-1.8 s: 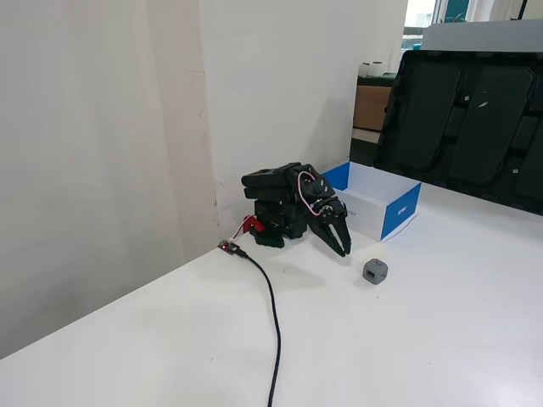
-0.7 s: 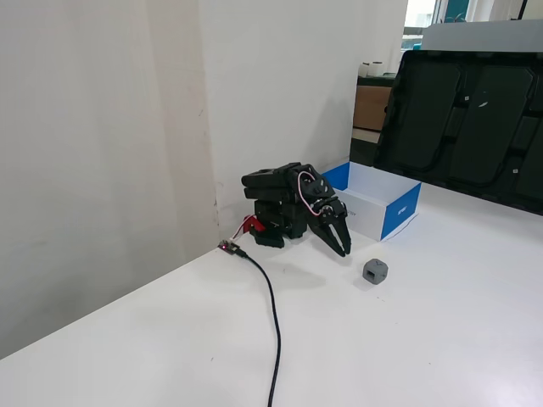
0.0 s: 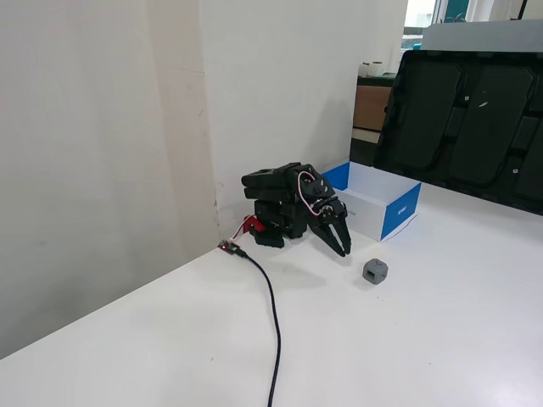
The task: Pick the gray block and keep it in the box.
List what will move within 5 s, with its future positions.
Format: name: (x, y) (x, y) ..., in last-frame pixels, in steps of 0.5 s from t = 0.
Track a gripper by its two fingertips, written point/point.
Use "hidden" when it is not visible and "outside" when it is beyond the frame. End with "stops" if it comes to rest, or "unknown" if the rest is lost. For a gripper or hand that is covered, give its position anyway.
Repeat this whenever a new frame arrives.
gripper: (345, 258)/(345, 258) (345, 258)/(345, 258) (347, 257)/(347, 257) (351, 247)/(351, 247) (359, 233)/(359, 233) (365, 236)/(365, 236) (368, 247)/(378, 250) (368, 256)/(388, 264) (368, 267)/(387, 278) (370, 271)/(387, 281) (370, 271)/(380, 277)

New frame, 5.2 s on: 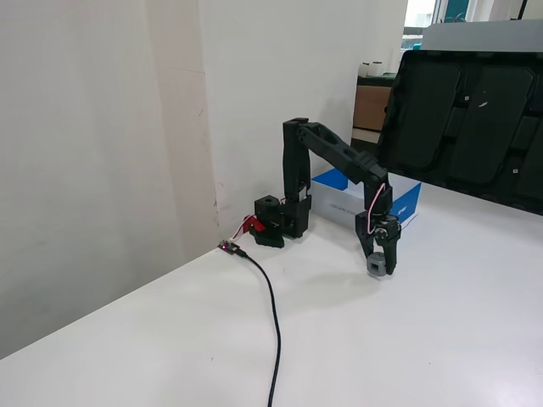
gray block: (378, 265) (409, 206) (393, 175) (380, 203) hidden hidden hidden hidden hidden hidden hidden
gripper: (376, 267)/(387, 272) (404, 213)/(418, 211) (384, 173)/(395, 168) (368, 171)/(385, 162) (377, 184)/(386, 181) (384, 221)/(384, 221) (352, 258)/(352, 258) (352, 251)/(352, 251) (346, 258)/(346, 258) stops

